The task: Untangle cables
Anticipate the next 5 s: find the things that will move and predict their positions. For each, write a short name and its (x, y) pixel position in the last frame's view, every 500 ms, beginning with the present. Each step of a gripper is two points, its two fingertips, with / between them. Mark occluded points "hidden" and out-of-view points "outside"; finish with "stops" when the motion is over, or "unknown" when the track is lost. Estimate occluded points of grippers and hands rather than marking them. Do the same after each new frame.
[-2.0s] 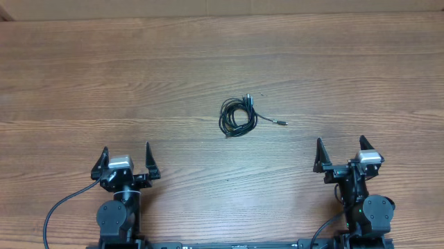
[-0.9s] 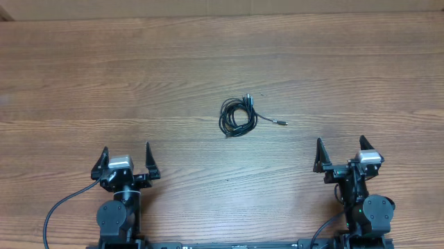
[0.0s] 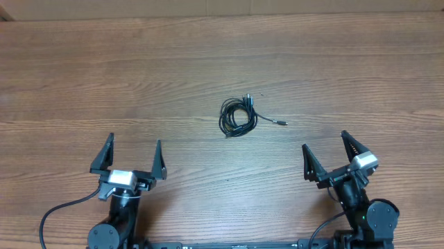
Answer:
short black USB cable: (246, 118) (246, 118) (246, 118) (246, 118) (246, 118) (246, 118) (242, 119) (234, 125) stops
thin black USB cable: (239, 116) (239, 116) (239, 116) (239, 116) (239, 116) (239, 116) (237, 118) (231, 126) stops
long coiled black cable with silver plugs: (238, 117) (238, 117) (238, 117) (238, 117) (238, 117) (238, 117) (236, 119) (229, 128) stops
robot's left gripper: (115, 133)/(158, 140) (95, 120)/(149, 134) (138, 82)/(175, 93) (154, 118)/(186, 111) (153, 139)/(185, 129) (153, 138)/(185, 128) (153, 138)/(185, 127) (182, 124)/(206, 110) (190, 122)/(214, 108) (165, 130)/(194, 111) (148, 128)/(175, 107)
robot's right gripper: (307, 144)/(342, 131) (335, 136)/(381, 125) (316, 110)/(354, 98) (249, 109)/(278, 116) (247, 114)/(261, 120) (248, 117)/(258, 122) (251, 121)/(251, 121) (237, 97)/(237, 97) (239, 94)/(264, 98) (228, 117)/(257, 120) (224, 130)/(246, 111)

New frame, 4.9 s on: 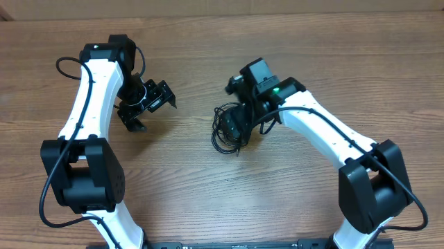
short black USB cable: (234, 126) (234, 126) (220, 106) (224, 87) (243, 78) (242, 79) (244, 79) (253, 78) stops
thin black USB cable: (232, 129) (232, 129) (220, 123) (220, 122) (230, 125) stops
long coiled black cable with silver plugs: (230, 130) (230, 130) (214, 126) (209, 125) (214, 129) stops
robot's left gripper: (148, 128)/(175, 107) (148, 129)/(174, 107) (149, 131)/(176, 109) (175, 123)/(201, 108) (190, 114)/(209, 102) (210, 76)/(231, 81) (236, 76)/(252, 85) (241, 79)/(254, 86) (248, 80)/(256, 85) (253, 76)/(261, 82) (257, 78)/(261, 82)
robot's right gripper: (225, 128)/(249, 112) (231, 121)/(234, 118) (219, 87)/(219, 87) (232, 26)/(232, 26) outside outside outside outside outside outside outside

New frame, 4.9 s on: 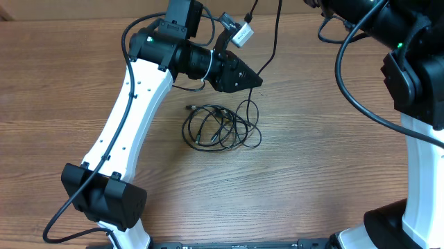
short black USB cable: (253, 75) (256, 75) (252, 82) (244, 72) (223, 48) (175, 35) (121, 38) (89, 67) stops
robot's left gripper: (256, 78)/(261, 82) (260, 80)/(260, 80) (257, 77)/(258, 77) (267, 17)/(267, 17) outside outside outside (10, 6)/outside (19, 60)/(47, 39) (55, 104)/(76, 83) (57, 109)/(75, 89)
robot's right gripper: outside outside outside outside/(367, 30) (343, 18)/(380, 47) (338, 31)/(374, 59) (314, 41)/(349, 67) (291, 71)/(326, 90) (276, 81)/(312, 97) (266, 84)/(302, 97) (266, 85)/(302, 99)

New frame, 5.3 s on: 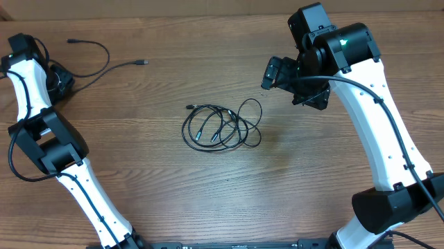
short black USB cable: (90, 70) (88, 59) (88, 57) (89, 58) (86, 57) stops
robot's left gripper: (61, 98)/(70, 88) (63, 82)/(63, 82) (38, 45)/(42, 39) (76, 78)/(95, 55) (95, 82)/(109, 62) (96, 67)/(100, 62) (85, 44)/(85, 44) (93, 56)/(105, 32) (182, 80)/(205, 67) (223, 99)/(250, 108) (250, 106)/(271, 117)
robot's right gripper: (266, 86)/(302, 100) (267, 89)/(304, 103) (270, 91)/(306, 104) (268, 85)/(304, 98) (269, 88)/(305, 101) (269, 88)/(305, 101) (269, 89)/(306, 102) (273, 82)/(310, 95) (308, 80)/(345, 96) (358, 74)/(392, 98) (385, 77)/(416, 106)

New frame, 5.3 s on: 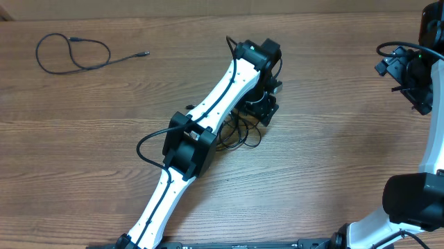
thin black USB cable: (231, 123) (231, 123) (231, 123) (238, 106) (255, 62) (242, 52) (187, 68) (111, 81) (73, 94) (70, 103) (67, 113)
robot's left gripper: (248, 115)/(266, 124) (247, 120)/(259, 126) (251, 124)/(257, 127) (261, 106)/(261, 106) outside outside (141, 16)/(142, 16) (26, 50)/(26, 50) outside (18, 114)/(28, 95) (35, 134)/(63, 112)

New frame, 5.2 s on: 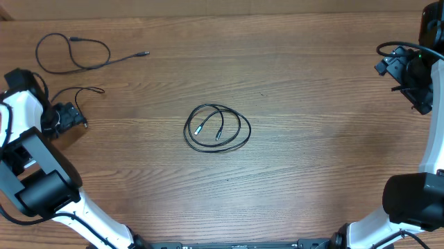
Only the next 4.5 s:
thin black USB cable: (66, 116) (66, 117) (66, 118) (66, 119) (56, 116) (34, 110) (23, 113) (23, 119) (24, 123) (24, 127)
robot's left gripper: (47, 143)/(76, 124) (41, 138)/(63, 123) (40, 133)/(64, 118) (51, 132)/(55, 130) (33, 117)/(34, 117) outside outside outside (6, 138)/(26, 118) (31, 171)/(46, 148)

